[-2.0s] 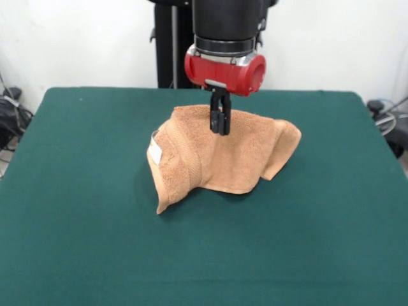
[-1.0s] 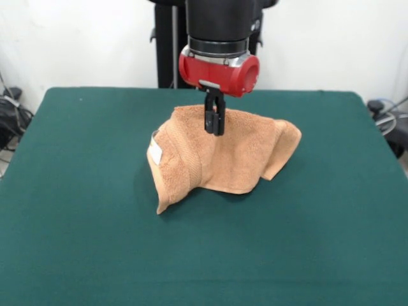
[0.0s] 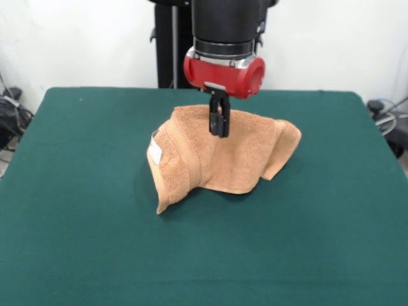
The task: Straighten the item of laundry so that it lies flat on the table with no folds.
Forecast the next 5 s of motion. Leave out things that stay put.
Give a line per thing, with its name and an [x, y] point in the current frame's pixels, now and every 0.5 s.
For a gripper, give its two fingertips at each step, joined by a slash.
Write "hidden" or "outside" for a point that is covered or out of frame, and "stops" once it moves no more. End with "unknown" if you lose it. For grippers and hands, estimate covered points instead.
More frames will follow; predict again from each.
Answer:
gripper: [221, 137]/[221, 137] [237, 145]/[237, 145] [244, 149]/[244, 149] [253, 156]/[253, 156] [226, 170]/[226, 170] [186, 191]/[186, 191] [220, 187]/[220, 187] [227, 179]/[227, 179] [211, 174]/[211, 174] [227, 173]/[227, 173] [227, 176]/[227, 176]

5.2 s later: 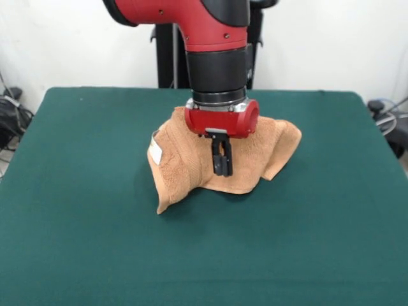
gripper: [225, 176]/[225, 176] [210, 176]/[210, 176] [210, 177]/[210, 177] [214, 180]/[214, 180] [207, 183]/[207, 183] [176, 180]/[176, 180] [176, 180]/[176, 180] [179, 182]/[179, 182] [193, 194]/[193, 194] [191, 197]/[191, 197] [190, 188]/[190, 188]

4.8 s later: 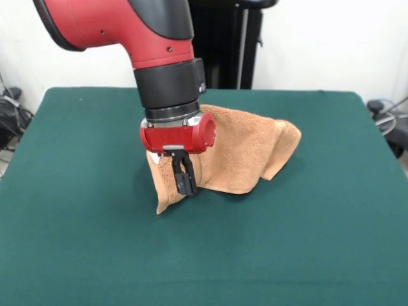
gripper: [190, 194]/[190, 194] [186, 181]/[186, 181] [193, 165]/[193, 165] [205, 155]/[205, 155] [188, 151]/[188, 151] [190, 149]/[190, 149] [242, 141]/[242, 141] [234, 131]/[234, 131] [203, 133]/[203, 133] [200, 132]/[200, 132] [226, 135]/[226, 135]

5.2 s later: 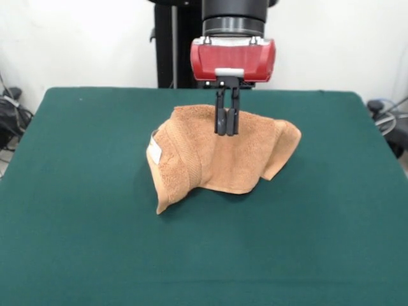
gripper: [229, 135]/[229, 135] [245, 131]/[245, 131] [311, 139]/[311, 139] [311, 151]/[311, 151] [263, 153]/[263, 153] [235, 155]/[235, 155] [234, 155]/[234, 155] [234, 150]/[234, 150] [223, 135]/[223, 135] [212, 121]/[212, 121] [204, 118]/[204, 118]

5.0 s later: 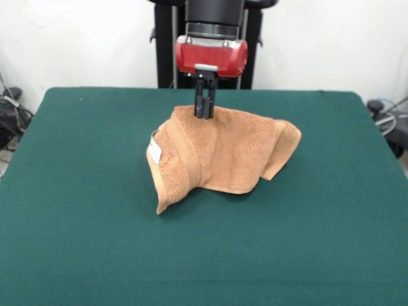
gripper: [204, 118]/[204, 118] [192, 116]/[192, 116] [194, 113]/[194, 113] [217, 107]/[217, 107] [261, 116]/[261, 116] [240, 147]/[240, 147] [204, 149]/[204, 149] [200, 136]/[200, 136] [200, 120]/[200, 120] [188, 110]/[188, 110] [201, 111]/[201, 111]

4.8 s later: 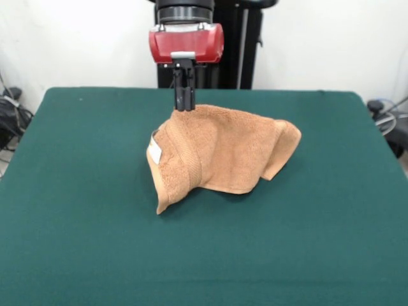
gripper: [190, 110]/[190, 110] [219, 111]/[219, 111] [224, 107]/[224, 107] [222, 107]/[222, 107] [234, 106]/[234, 106] [238, 106]/[238, 106] [238, 106]/[238, 106] [237, 104]/[237, 104] [236, 99]/[236, 99] stops

